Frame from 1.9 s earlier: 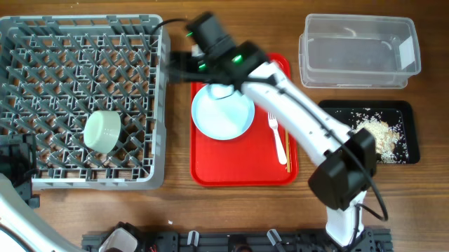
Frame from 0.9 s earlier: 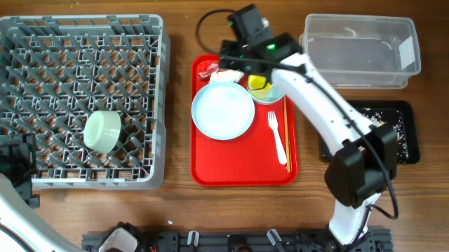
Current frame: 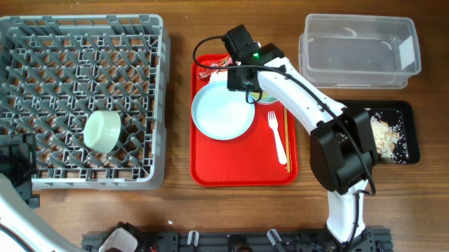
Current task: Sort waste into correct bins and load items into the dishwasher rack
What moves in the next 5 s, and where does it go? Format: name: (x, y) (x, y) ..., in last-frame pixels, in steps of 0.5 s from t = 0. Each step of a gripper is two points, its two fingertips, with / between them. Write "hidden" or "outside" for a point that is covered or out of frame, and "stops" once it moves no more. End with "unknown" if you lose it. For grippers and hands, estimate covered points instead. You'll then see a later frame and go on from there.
yellow cup: (261, 82) (250, 80) (183, 44) (82, 70) (96, 89) (109, 90) (114, 87) (111, 85) stops
small light blue bowl: (267, 85) (256, 80) stops
robot's right gripper: (237, 82)/(250, 83) (240, 72)/(240, 72) (183, 41)/(183, 41) (91, 72)/(91, 72) (102, 87)/(102, 87) (118, 81)/(118, 81) (144, 56)/(145, 56) (112, 65)/(115, 65) (123, 89)/(126, 89) (150, 81)/(157, 81) (293, 18)/(321, 40)

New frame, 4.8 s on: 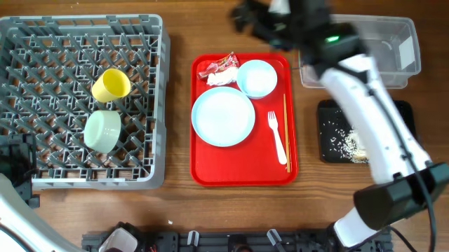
yellow cup: (111, 85) (111, 85) (111, 85) hidden (111, 85) (112, 83) (107, 76) (101, 70) (107, 65) (115, 60) (100, 70)
robot's left gripper: (35, 193)/(34, 149) (48, 185)/(44, 142) (118, 94)/(139, 73) (113, 79)/(144, 76) (109, 82)/(135, 81) (103, 88)/(122, 86) (110, 90)/(110, 90) (113, 63)/(113, 62) (122, 57)/(122, 57) (119, 49)/(119, 49) (101, 72)/(102, 56)
robot's right gripper: (239, 15)/(270, 30) (301, 17)/(328, 40) stops

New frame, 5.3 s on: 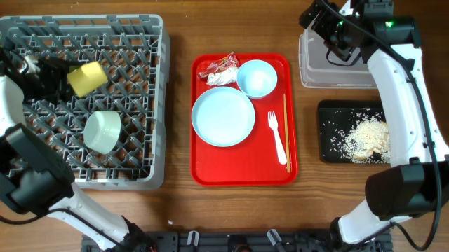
yellow cup: (87, 78) (85, 82) (83, 86) (78, 90) (68, 93) (65, 94) (63, 95) stops
robot's left gripper: (82, 83)/(83, 66) (67, 93)/(74, 63) (53, 79)/(53, 79) (61, 86)/(61, 86) (54, 96)/(54, 96) (79, 76)/(79, 76) (56, 91)/(56, 91) (46, 76)/(50, 67) (180, 59)/(208, 43) (233, 71)/(263, 69) (258, 68)/(285, 80)

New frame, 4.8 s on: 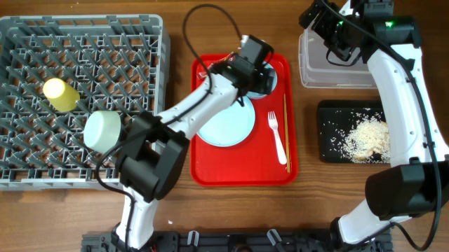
small light blue bowl: (257, 78) (255, 79) (253, 79) (250, 79) (252, 65) (182, 51) (128, 45) (111, 52) (109, 58) (101, 67) (95, 74)
light blue plate: (223, 116) (223, 120) (224, 124) (224, 128) stops
robot's left gripper: (239, 72)/(268, 78) (256, 77)/(279, 88) (261, 86)/(274, 93) (269, 86)/(269, 87) (272, 68)/(272, 68) (204, 22)/(204, 22) (121, 24)/(121, 24) (114, 32)/(114, 32) (108, 36)/(108, 36) (92, 61)/(86, 35) (69, 50)/(72, 46)

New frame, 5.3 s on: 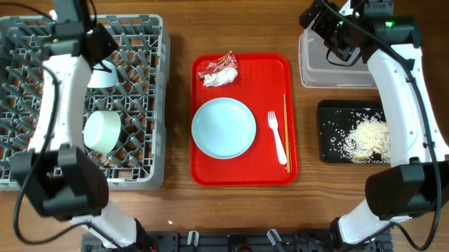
robot's left gripper: (99, 48)/(99, 47) (91, 62)/(91, 62) (82, 83)/(82, 83) (104, 69)/(126, 45) (202, 84)/(235, 85) (212, 84)/(242, 83) (161, 67)/(197, 56) (71, 92)/(103, 66) stops
robot's right gripper: (301, 17)/(328, 40) (301, 17)/(328, 40) (301, 17)/(328, 40) (301, 17)/(328, 40) (301, 17)/(328, 40) (301, 17)/(328, 40) (301, 17)/(328, 40) (294, 13)/(314, 43) (204, 71)/(235, 75) (223, 75)/(238, 78) (240, 68)/(240, 68)

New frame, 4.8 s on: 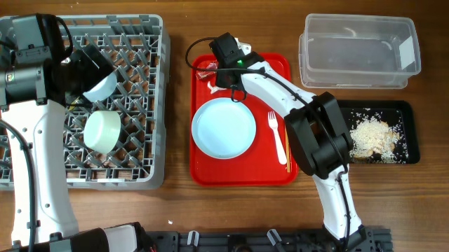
crumpled white napkin: (222, 83) hidden hidden (358, 59) stops
red snack wrapper: (218, 66) (218, 66) (218, 66) (218, 66) (218, 66) (218, 66) hidden hidden hidden (333, 65) (333, 65)
robot's right gripper: (232, 79)/(232, 79) (304, 17)/(304, 18) outside/(375, 27) (230, 20)/(261, 28) (185, 57)/(210, 69) (204, 49)/(230, 54) (212, 64)/(234, 66) (230, 70)/(230, 71) (329, 14)/(330, 14) (332, 15)/(355, 39) (325, 29)/(356, 51)

